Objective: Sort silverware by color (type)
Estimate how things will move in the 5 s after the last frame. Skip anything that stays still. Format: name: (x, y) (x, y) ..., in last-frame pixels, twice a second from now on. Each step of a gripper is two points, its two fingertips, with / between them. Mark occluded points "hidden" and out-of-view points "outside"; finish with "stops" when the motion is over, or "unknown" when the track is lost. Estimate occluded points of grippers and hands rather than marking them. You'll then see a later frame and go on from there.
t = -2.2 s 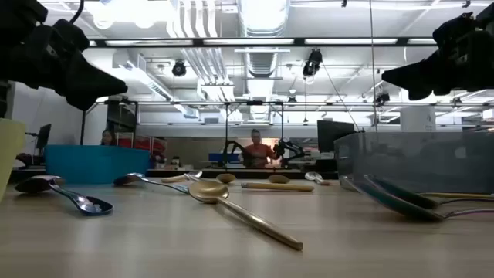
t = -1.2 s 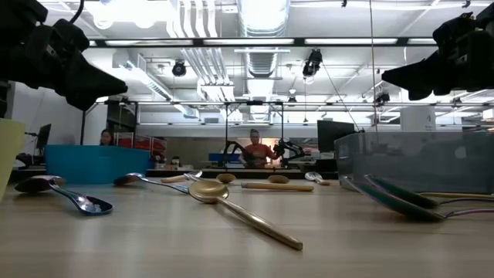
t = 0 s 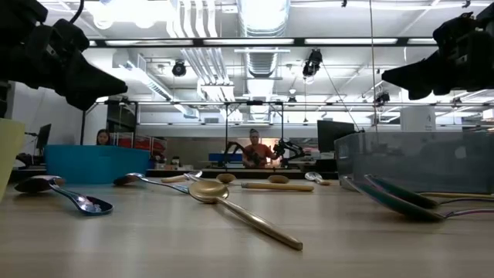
robot's left gripper: (126, 91)/(125, 88) (132, 58)/(131, 53) (129, 31)/(128, 26) (132, 47)/(133, 44) (139, 52)/(141, 50) (151, 49)/(153, 47) (164, 45)/(166, 44) (162, 57)/(164, 57) (162, 66)/(164, 67) (164, 68)/(166, 68) (163, 52)/(166, 52)
robot's right gripper: (383, 88)/(381, 88) (378, 48)/(376, 52) (359, 49)/(358, 53) (330, 53)/(330, 56) (298, 74)/(299, 76) (272, 80)/(274, 81) (247, 87)/(248, 88) (230, 106)/(232, 107) (228, 114)/(230, 115) stops

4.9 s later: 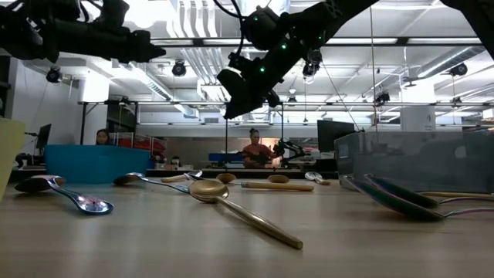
robot's left gripper: (163, 52)/(165, 53) (171, 70)/(173, 70) (172, 64)/(175, 64) (174, 53)/(176, 53) stops
robot's right gripper: (228, 117)/(230, 117) (228, 116)/(230, 117) (223, 109)/(226, 110) (230, 115)/(233, 117) (273, 146)/(276, 147) (272, 147)/(272, 146) (256, 146)/(255, 145) (281, 162)/(279, 162) (287, 172)/(280, 171) (289, 183)/(279, 181) (285, 190)/(279, 189)

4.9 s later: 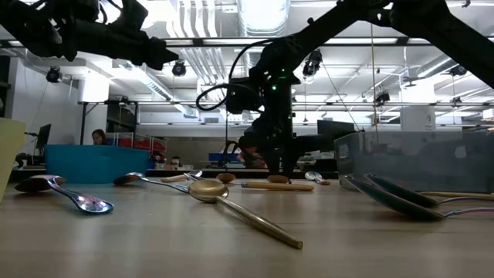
gold spoon with dark handle: (279, 179) (274, 179) (259, 168) (266, 130) (291, 104) (341, 105) (385, 143) (394, 161) (394, 172) hidden hidden
robot's right gripper: (286, 188)/(278, 187) (278, 185)/(277, 185) (261, 162)/(261, 162) (269, 126)/(268, 126) (287, 93)/(287, 93) (343, 108)/(342, 108) (391, 142)/(391, 142) (398, 158)/(398, 158) (395, 173)/(394, 173) (391, 176)/(391, 176) (391, 176)/(391, 176)

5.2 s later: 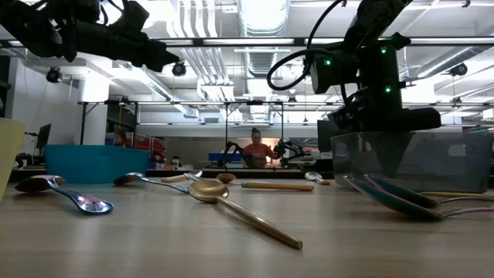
robot's left gripper: (175, 58)/(178, 59) (175, 58)/(178, 59) (176, 65)/(178, 65) (177, 74)/(180, 74) (186, 89)/(188, 89) (184, 132)/(187, 133) (185, 158)/(188, 159) (183, 162)/(189, 164) (183, 162)/(190, 165) (179, 175)/(189, 180) (182, 178)/(189, 181)
robot's right gripper: (391, 176)/(391, 176) (392, 177)/(387, 175) (363, 149)/(359, 148) (331, 116)/(330, 116) (308, 77)/(308, 77) (320, 83)/(320, 82) (327, 87)/(326, 86) stops

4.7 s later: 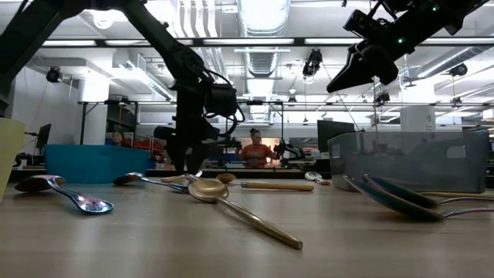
robot's left gripper: (179, 176)/(189, 181) (184, 179)/(189, 181) (185, 179)/(191, 182) (190, 179)/(192, 180) (193, 174)/(194, 174) (199, 139)/(199, 139) (197, 152)/(198, 152) (189, 170)/(200, 173) (185, 176)/(197, 181) (177, 172)/(188, 177) (176, 176)/(186, 181)

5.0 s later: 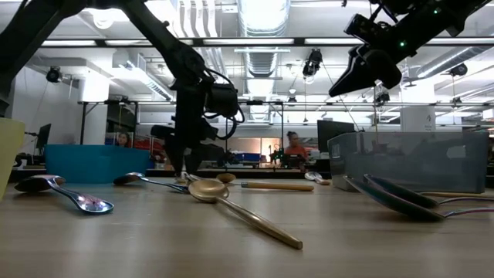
silver spoon with wooden handle: (185, 178) (181, 178) (179, 178) (179, 178) (179, 178) (179, 178) (179, 178) (191, 155) (222, 99) (238, 78) (245, 81)
robot's left gripper: (176, 176)/(186, 181) (182, 178)/(183, 179) (188, 168)/(188, 169) (201, 166)/(201, 166) (187, 165)/(189, 166) (183, 167)/(193, 170) (184, 178)/(191, 181) (188, 177)/(189, 177) (235, 113)/(235, 113) (249, 51)/(249, 51) (256, 59)/(256, 59)
robot's right gripper: (330, 94)/(330, 94) (331, 96)/(331, 95) (332, 97)/(331, 96) (333, 101)/(333, 100) (338, 112)/(338, 111) (338, 113)/(338, 112) (338, 113)/(338, 112) (338, 113)/(338, 112) (321, 90)/(321, 90) (305, 40)/(304, 42) (278, 43)/(277, 55)

